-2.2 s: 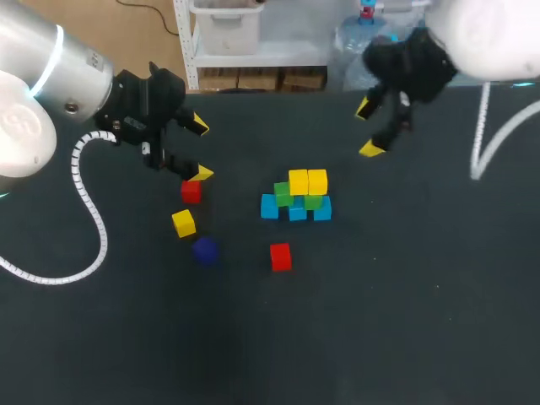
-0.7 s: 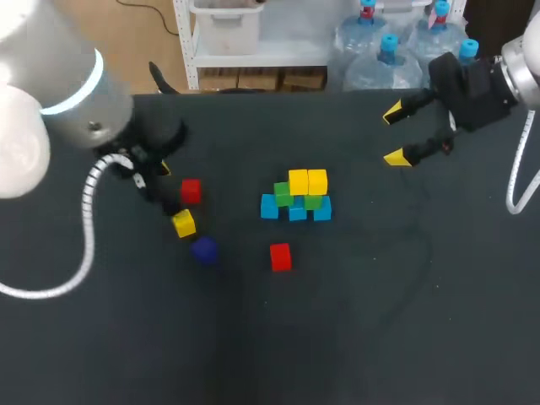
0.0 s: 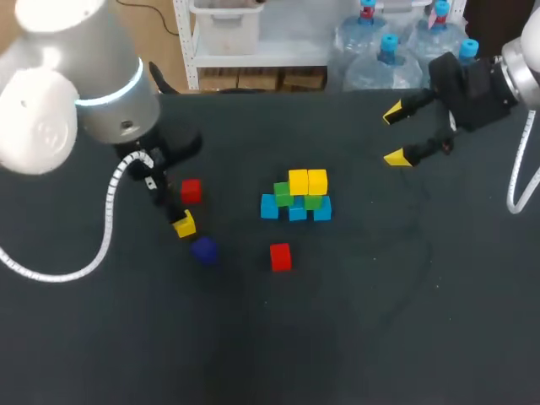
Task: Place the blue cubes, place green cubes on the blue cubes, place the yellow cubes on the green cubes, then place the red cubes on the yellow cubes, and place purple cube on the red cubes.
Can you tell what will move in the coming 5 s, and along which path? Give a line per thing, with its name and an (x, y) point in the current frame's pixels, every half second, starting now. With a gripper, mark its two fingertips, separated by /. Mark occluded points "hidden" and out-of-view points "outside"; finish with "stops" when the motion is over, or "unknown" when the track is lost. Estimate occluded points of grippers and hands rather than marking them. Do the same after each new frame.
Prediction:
yellow cube: (184, 224) (184, 224) (184, 224) (184, 224) (188, 214) (207, 189) (228, 175) (248, 181) (264, 185) (268, 187) (272, 185)
robot's left gripper: (164, 187)/(179, 222) (170, 194)/(185, 228) (172, 199)/(186, 234) (177, 207)/(189, 237) (185, 211)/(188, 223) (208, 174)/(210, 188) (224, 171)/(226, 185) (250, 171)/(252, 185) (264, 178)/(265, 191) (271, 179)/(271, 192) (273, 178)/(274, 190)

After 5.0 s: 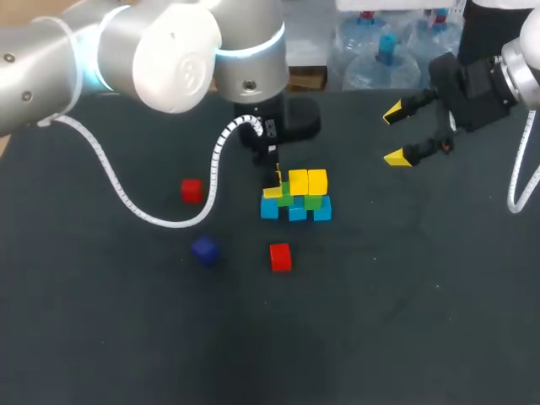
yellow cube: (272, 185) (276, 181) (273, 181) (273, 181) (273, 181) (276, 183) (277, 183) (281, 186) stops
robot's left gripper: (273, 178)/(274, 190) (277, 173)/(277, 186) (275, 175)/(275, 188) (275, 175)/(275, 188) (275, 175)/(275, 188) (277, 178)/(278, 191) (277, 176)/(278, 189) (283, 180)/(284, 192) stops

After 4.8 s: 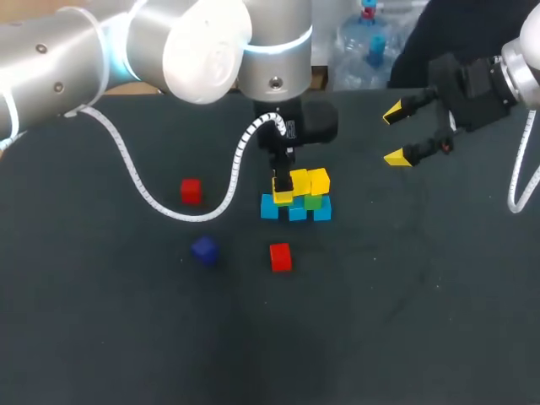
robot's left gripper: (283, 183)/(284, 196) (283, 182)/(284, 194) (282, 180)/(284, 193) (281, 179)/(282, 191) (281, 179)/(282, 191) (280, 178)/(282, 190) (282, 178)/(284, 190) (281, 180)/(283, 192) (282, 179)/(283, 191) (282, 174)/(285, 198) (269, 159)/(278, 194)

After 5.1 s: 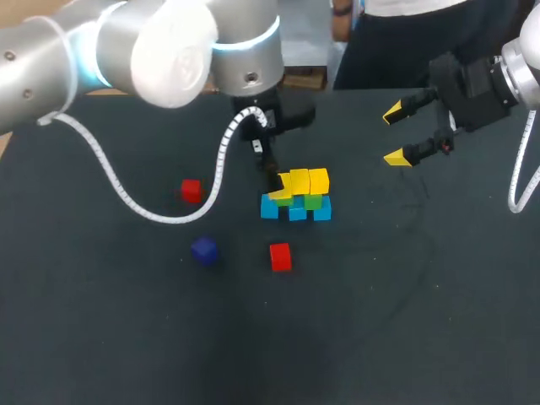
red cube: (192, 192) (192, 192) (192, 192) (192, 192) (192, 192) (192, 192) (192, 192) (192, 192) (192, 194) (202, 190) (228, 172)
robot's left gripper: (265, 159)/(275, 194) (240, 161)/(252, 199) (229, 160)/(241, 199) (221, 160)/(234, 199) (202, 161)/(205, 201) (190, 173)/(192, 207) (193, 176)/(194, 208) (192, 179)/(194, 211) (193, 183)/(196, 214) (195, 196)/(196, 207) (227, 160)/(229, 173)

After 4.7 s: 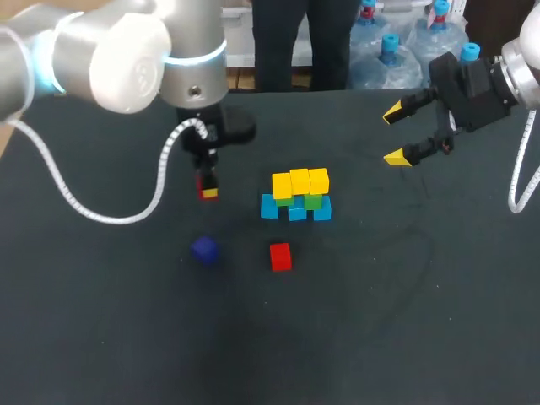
red cube: (207, 188) (243, 161) (270, 162) (279, 164) (289, 166) (295, 169) (296, 174) (295, 178) (292, 176) stops
robot's left gripper: (207, 183)/(208, 194) (242, 154)/(244, 167) (270, 154)/(273, 167) (285, 160)/(288, 174) (292, 160)/(294, 173) (297, 162)/(300, 176) (297, 168)/(300, 182) (295, 172)/(298, 185) (293, 169)/(296, 183) stops

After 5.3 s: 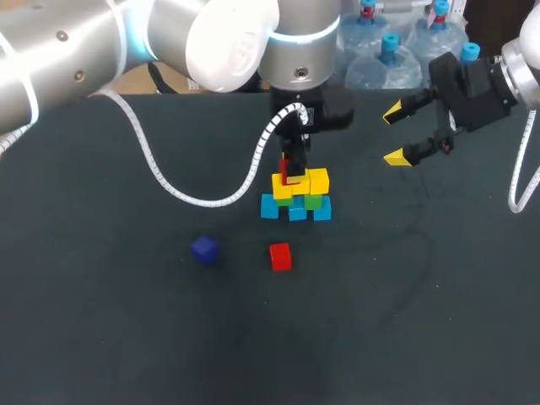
robot's left gripper: (291, 165)/(293, 178) (291, 164)/(293, 177) (292, 163)/(294, 176) (292, 164)/(295, 177) (292, 150)/(300, 182) (263, 125)/(275, 167) (213, 128)/(230, 174) (177, 140)/(197, 186) stops
robot's right gripper: (388, 159)/(387, 121) (388, 159)/(387, 121) (388, 159)/(387, 121) (388, 159)/(387, 121) (388, 159)/(387, 121) (388, 159)/(387, 121) (388, 159)/(387, 121) (388, 159)/(387, 121) (384, 170)/(381, 132) (428, 195)/(431, 154) (413, 242)/(413, 195)

